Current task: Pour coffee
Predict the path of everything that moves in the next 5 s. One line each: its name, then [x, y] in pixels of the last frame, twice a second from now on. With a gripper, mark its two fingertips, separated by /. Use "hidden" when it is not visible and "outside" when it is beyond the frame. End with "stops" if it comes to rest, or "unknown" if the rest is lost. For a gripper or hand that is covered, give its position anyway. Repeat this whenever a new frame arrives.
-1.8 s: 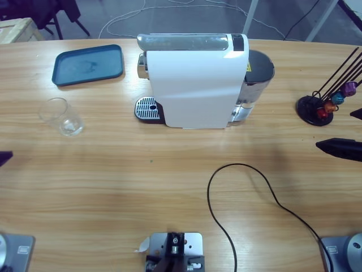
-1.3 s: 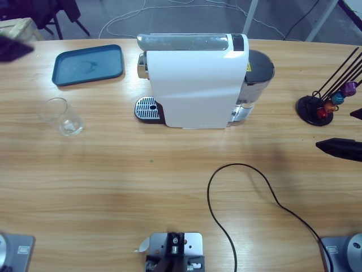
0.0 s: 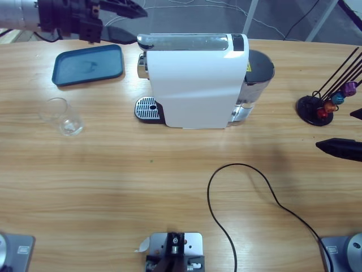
silver coffee machine lever: [183, 42] [200, 29] [218, 15] [225, 10] stops
purple coffee capsule: [349, 89] [349, 89] [349, 89] [349, 89] [349, 89] [351, 88] [353, 85] [356, 83] [344, 82] [323, 83] [228, 49]
robot's left gripper: [118, 6]/outside [123, 7]/[123, 7] outside outside [12, 61]/[53, 85] [34, 58]/[69, 82] [34, 58]/[69, 80] [36, 60]/[71, 82] [38, 67]/[72, 90] [31, 52]/[66, 80] outside/[34, 82]
robot's right gripper: [301, 77]/[332, 48] [301, 77]/[332, 48] [301, 77]/[333, 48] [319, 51]/[359, 33] [326, 32]/outside [319, 34]/[343, 34] [325, 35]/[333, 35] [330, 33]/[333, 33] [350, 1]/[354, 1] outside outside

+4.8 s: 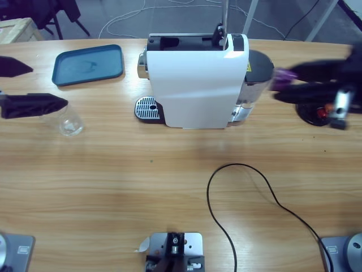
silver coffee machine lever: [225, 10] [225, 10] [225, 10] [225, 10] [225, 10] [225, 10] [225, 10] [225, 10] [225, 10] [215, 14] [204, 18]
purple coffee capsule: [282, 79] [146, 5] [147, 18] [153, 26] [159, 35] [162, 38] [164, 41] hidden hidden hidden hidden
robot's left gripper: [9, 47]/[44, 82] [0, 55]/[34, 91] [1, 59]/[35, 93] [1, 60]/[35, 92] [2, 61]/[36, 93] [3, 60]/[37, 92] [5, 61]/[39, 92] [6, 62]/[40, 92] [1, 60]/[35, 90] outside/[26, 83] outside/[26, 80]
robot's right gripper: [269, 16]/[269, 16] outside outside outside outside outside [135, 13]/outside outside outside outside outside

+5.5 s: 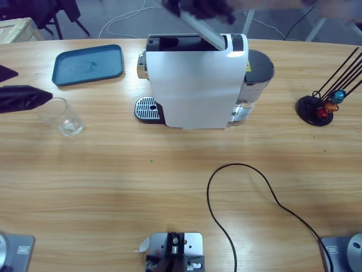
silver coffee machine lever: [194, 22] [187, 30] [181, 39] [181, 41] stops
clear glass cup: [62, 117] [62, 117] [62, 117] [62, 117] [62, 117] [62, 117] [62, 117] [62, 117] [62, 117] [66, 118] [76, 101]
robot's left gripper: outside/[24, 76] outside/[24, 76] outside/[24, 76] outside/[23, 75] outside/[24, 76] outside/[14, 64] outside/[25, 98] [20, 102]/[55, 103] [39, 97]/[70, 98] [56, 97]/[56, 97] [80, 103]/[80, 103]
robot's right gripper: outside outside outside outside outside outside [268, 50]/[308, 29] [273, 57]/[315, 37] [259, 66]/[300, 46] [254, 67]/[294, 47] [255, 65]/[296, 46]

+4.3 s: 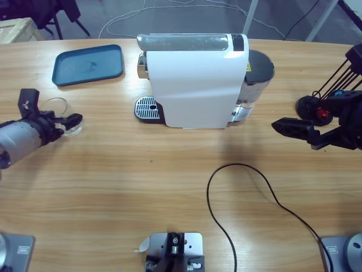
clear glass cup: [62, 117] [72, 120] [83, 73] [108, 82] [129, 90] [136, 94] [140, 96] stops
robot's left gripper: [58, 99]/[58, 99] [66, 101]/[66, 101] [77, 56]/[77, 56] [104, 58]/[104, 58] [125, 70]/[125, 70] [132, 74]/[132, 74] [133, 73]/[133, 73] [134, 60]/[139, 89] [109, 54]/[114, 81] [58, 66]/[70, 95] [47, 56]/[68, 85]
robot's right gripper: [254, 67]/[294, 47] [253, 67]/[294, 48] [264, 58]/[306, 41] [266, 63]/[308, 45] [268, 66]/[309, 48] [268, 69]/[308, 51] [268, 70]/[308, 51] [267, 69]/[307, 51] [267, 70]/[308, 52] outside outside

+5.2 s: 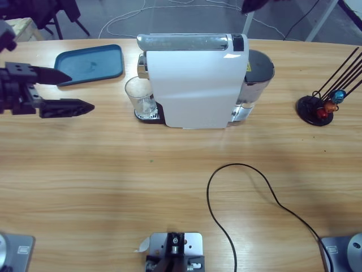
robot's left gripper: [50, 56]/[71, 85] [58, 56]/[78, 84] [60, 57]/[80, 84] [60, 57]/[80, 84] [60, 57]/[80, 84] [60, 55]/[81, 82] [64, 57]/[83, 86] [62, 61]/[81, 92] [60, 66]/[78, 99] [58, 70]/[76, 101] [58, 70]/[75, 100]
robot's right gripper: outside outside outside outside outside outside outside [310, 62]/[341, 35] [301, 78]/[329, 50] [295, 84]/[324, 54] [293, 85]/[322, 55]

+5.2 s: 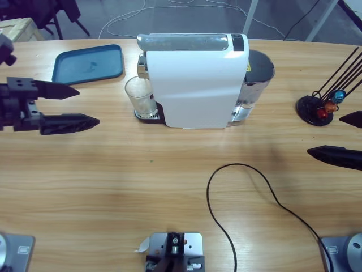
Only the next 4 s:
robot's left gripper: [58, 70]/[75, 100] [56, 71]/[73, 101] [53, 69]/[70, 100] [52, 69]/[70, 100] [51, 69]/[70, 99] [52, 70]/[70, 101] [76, 45]/[86, 76] [111, 44]/[116, 73] [124, 45]/[129, 73]
robot's right gripper: [293, 85]/[322, 55] [294, 85]/[322, 55] [294, 85]/[322, 55] [294, 85]/[322, 55] [294, 85]/[322, 55] [293, 86]/[321, 55] [282, 88]/[310, 58] [273, 95]/[299, 66] [270, 94]/[296, 65]

